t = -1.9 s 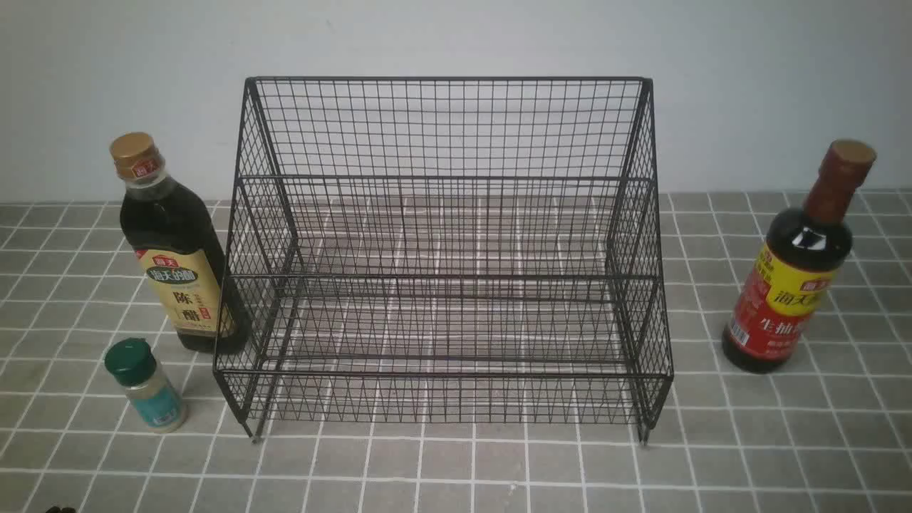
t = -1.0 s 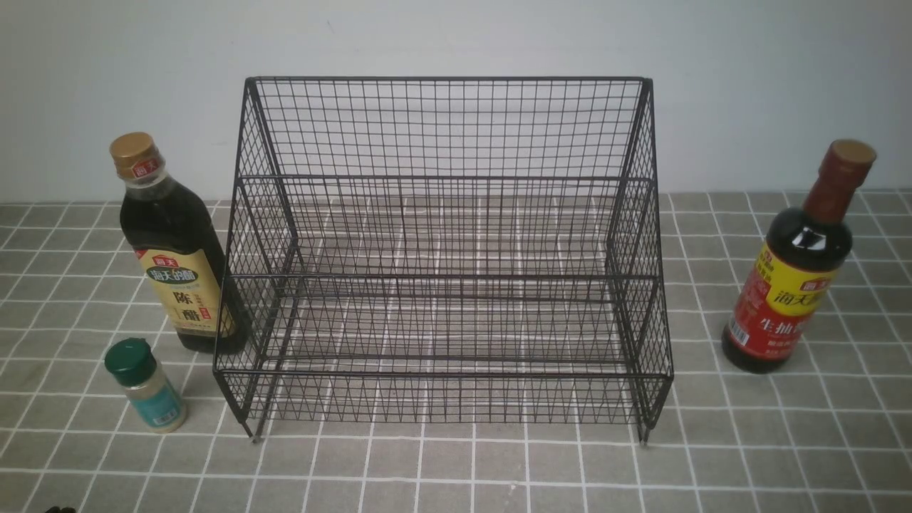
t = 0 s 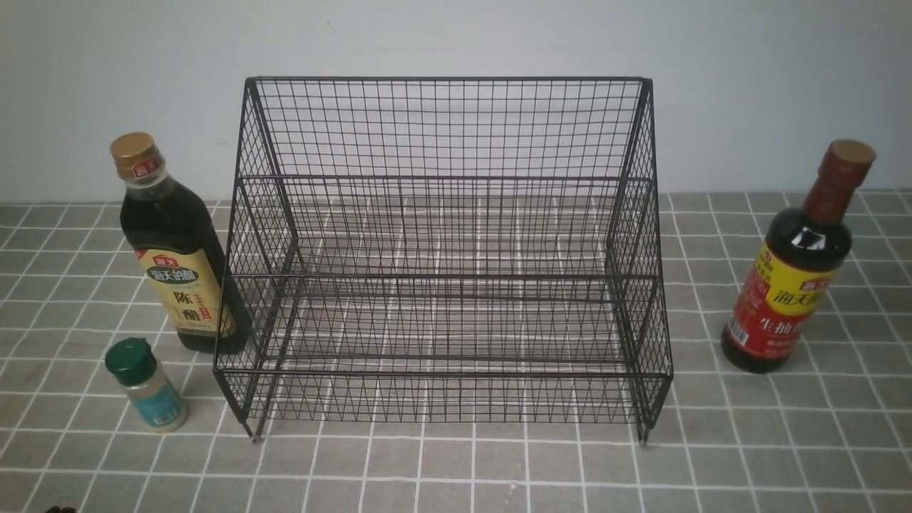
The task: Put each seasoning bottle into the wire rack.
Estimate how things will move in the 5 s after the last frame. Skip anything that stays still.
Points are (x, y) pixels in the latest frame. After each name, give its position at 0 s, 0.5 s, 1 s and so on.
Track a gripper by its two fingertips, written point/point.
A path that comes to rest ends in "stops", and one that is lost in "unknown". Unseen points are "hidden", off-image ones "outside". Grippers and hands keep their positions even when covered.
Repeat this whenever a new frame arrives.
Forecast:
soy sauce bottle with red and yellow label: (792, 269) (792, 269) (792, 269) (789, 270) (828, 201) (774, 118) (649, 116) (587, 185) (566, 239) stops
robot's right gripper: outside outside (832, 143)/outside (764, 188)/(831, 187) (821, 167)/(859, 163) outside outside (551, 98)/(582, 89) (533, 156)/(580, 140) outside outside

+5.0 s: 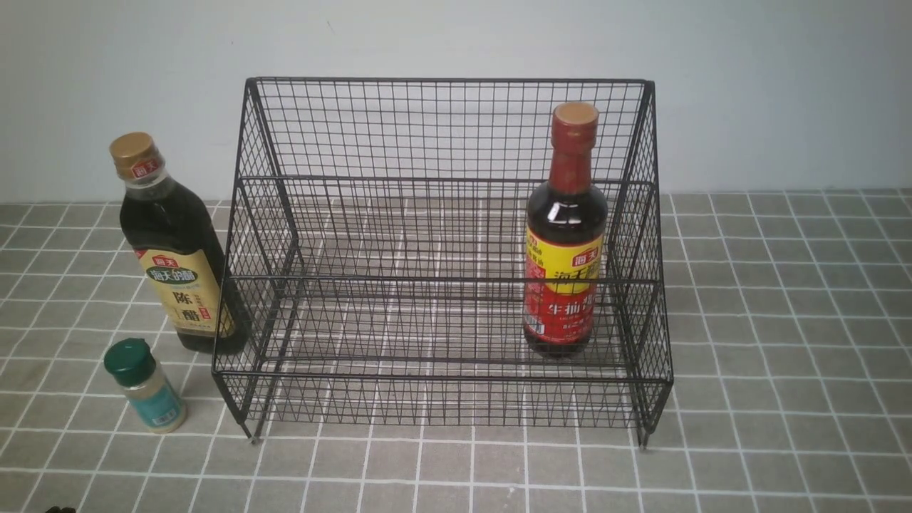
robot's left gripper: outside outside outside outside outside outside (40, 469)/(40, 469) outside (57, 170)/(109, 168) (117, 152)/(182, 146) (142, 158)/(181, 157)

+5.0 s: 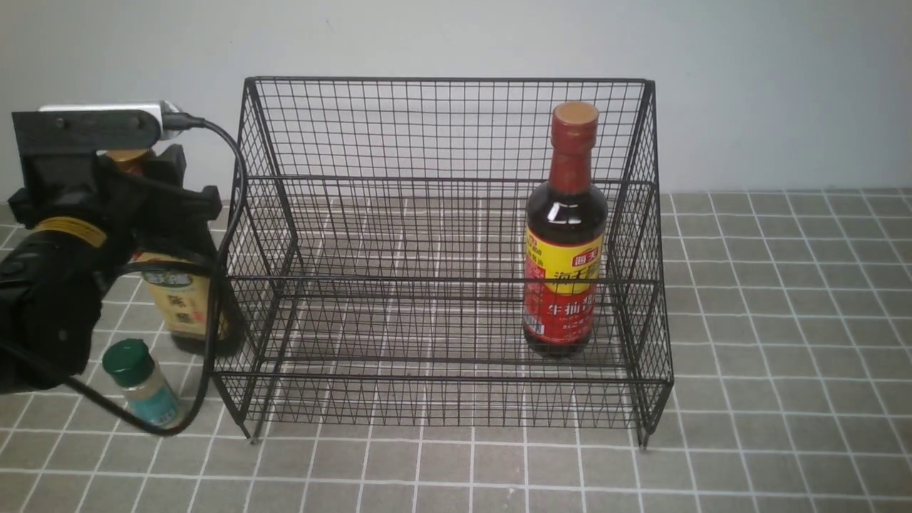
vinegar bottle with beige label: (175, 256) (113, 145) (202, 117) (280, 162) (308, 221) (320, 230) (340, 233) stops
robot's left gripper: (142, 158)/(181, 157) outside outside (239, 9)/(280, 5) (305, 113)/(342, 116) (275, 95)/(335, 100) outside outside (71, 37)/(75, 39) outside (285, 30)/(289, 31)

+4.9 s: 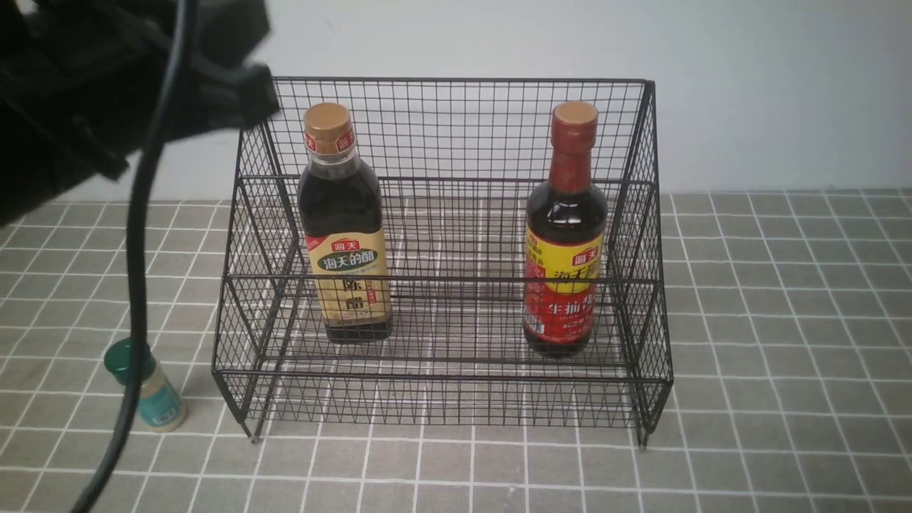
small spice jar with green cap: (145, 386) (145, 386) (145, 386) (145, 386) (145, 386) (145, 386) (107, 350) (150, 317) (270, 314) (308, 346) (308, 362)
robot's left gripper: (260, 8)/(263, 8) (269, 191)/(271, 193) (52, 387)/(56, 387) (95, 348)/(98, 348) (100, 353)/(163, 350) (100, 373)/(169, 373) (99, 386)/(141, 386) (90, 282)/(141, 286) (261, 287)/(305, 290) (286, 330)/(326, 334) (283, 336)/(330, 341)

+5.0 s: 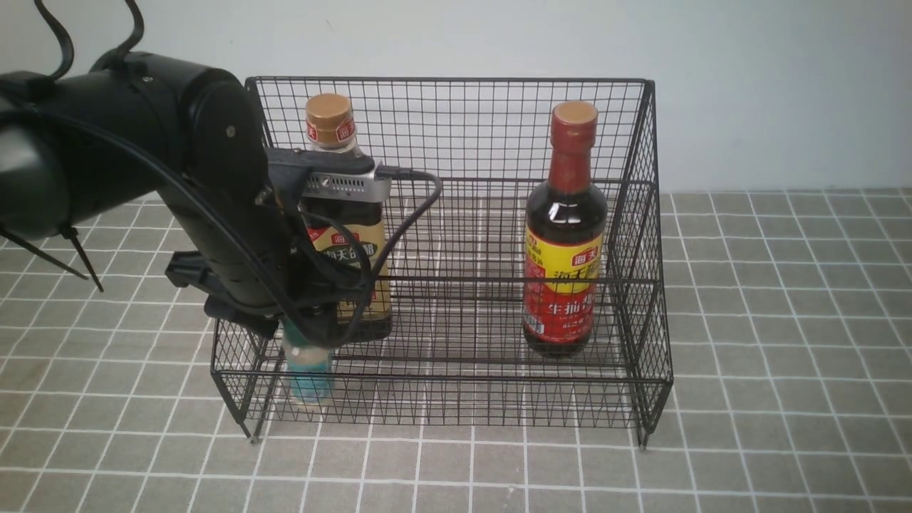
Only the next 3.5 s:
robot's left gripper: (283, 336)/(330, 341) (270, 313)/(316, 318) (169, 163)/(169, 163) (41, 279)/(41, 279) outside (42, 509)/(42, 509) outside outside

